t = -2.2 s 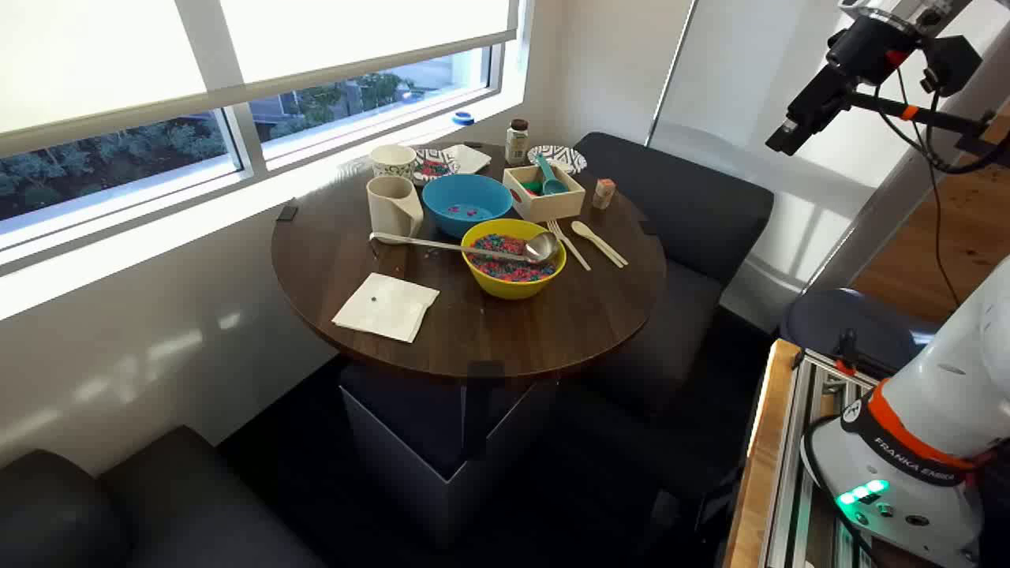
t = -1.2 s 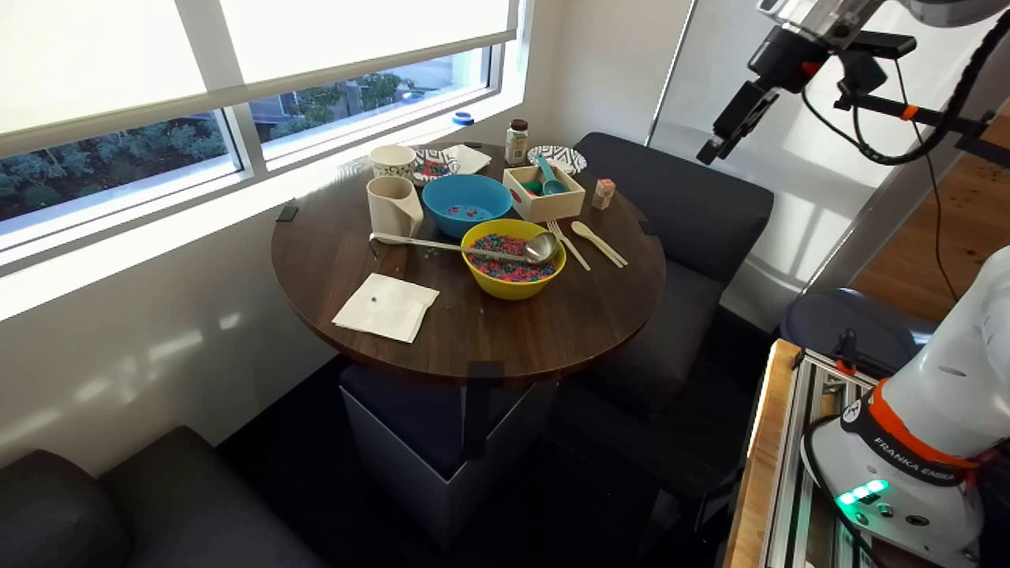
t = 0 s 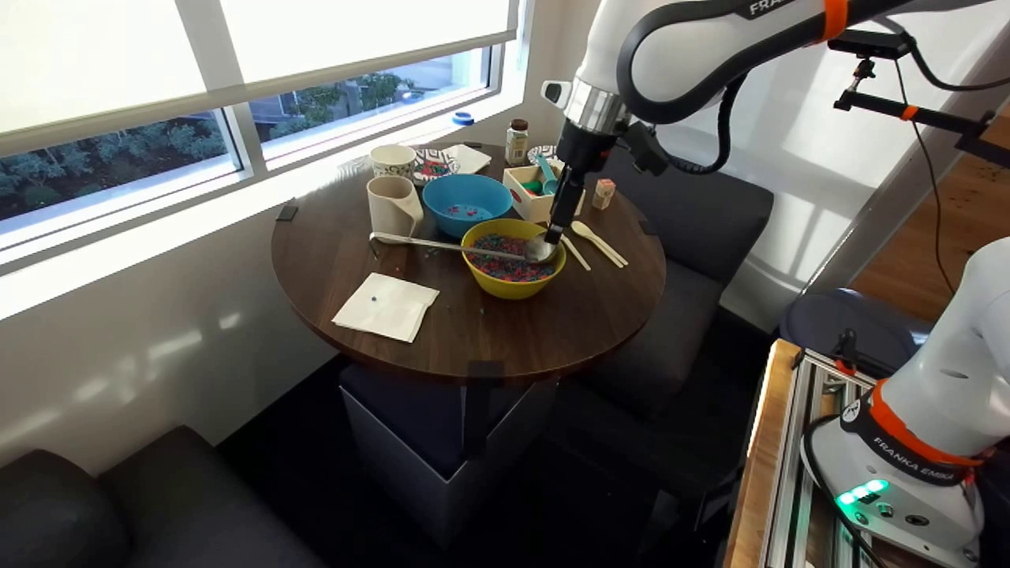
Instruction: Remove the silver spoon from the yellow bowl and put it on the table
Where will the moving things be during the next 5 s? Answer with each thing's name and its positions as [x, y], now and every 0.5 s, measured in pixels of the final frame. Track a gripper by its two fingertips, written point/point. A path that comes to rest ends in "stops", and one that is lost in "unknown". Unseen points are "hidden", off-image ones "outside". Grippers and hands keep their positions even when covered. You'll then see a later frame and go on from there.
silver ladle spoon: [473, 249] [473, 249] [473, 249] [473, 249] [473, 249] [473, 248] [472, 248] [472, 247] [472, 246] [472, 245] [458, 224]
gripper: [556, 215]/[552, 242] [525, 220]/[525, 248] [520, 220]/[521, 250] [501, 233]/[504, 265] [492, 246]/[494, 267] [489, 249]/[491, 264] [484, 251]/[485, 264] [485, 253]/[487, 263] [486, 254]/[487, 260] [486, 252]/[486, 257] [470, 234]/[471, 240]

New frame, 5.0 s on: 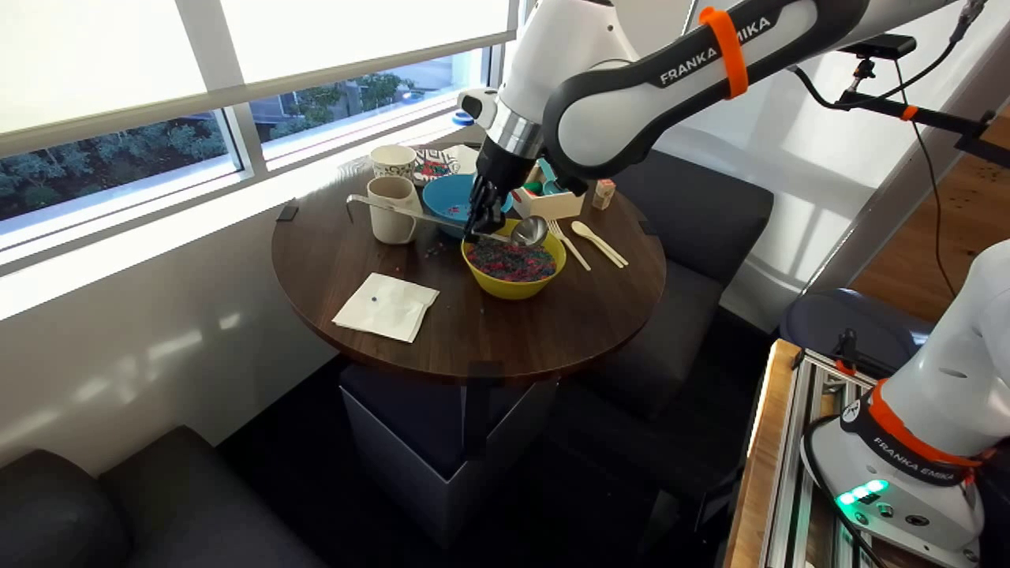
silver ladle spoon: [458, 224] [425, 181] [435, 125] [481, 108] [513, 146] [534, 208] [553, 257] [568, 269] [582, 281] [585, 286] [576, 286]
gripper: [470, 234]/[471, 240] [440, 205]/[441, 211] [435, 155]/[438, 161] [485, 144]/[489, 149] [510, 180]/[514, 185] [540, 244]/[545, 248] [573, 283]/[579, 286] [595, 297]/[601, 300] [604, 295]/[609, 299] [596, 291]/[601, 295] [586, 290]/[591, 294]

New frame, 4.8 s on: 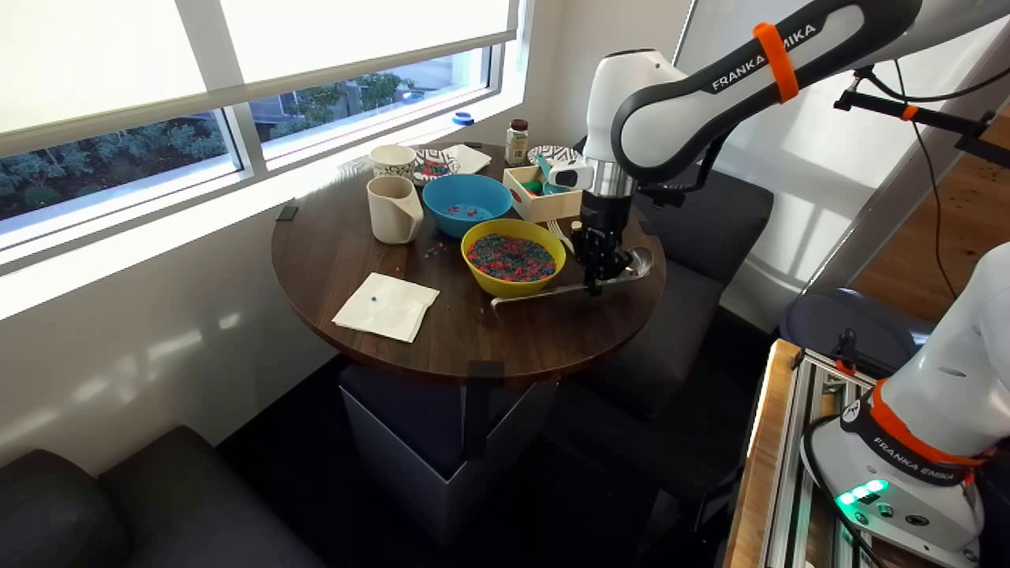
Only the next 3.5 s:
gripper: [590, 290]/[595, 294] [582, 289]/[587, 292] [581, 290]/[586, 293] [579, 291]/[584, 295] [575, 289]/[585, 297] [572, 283]/[587, 295] [572, 253]/[599, 279] [587, 190]/[602, 221]

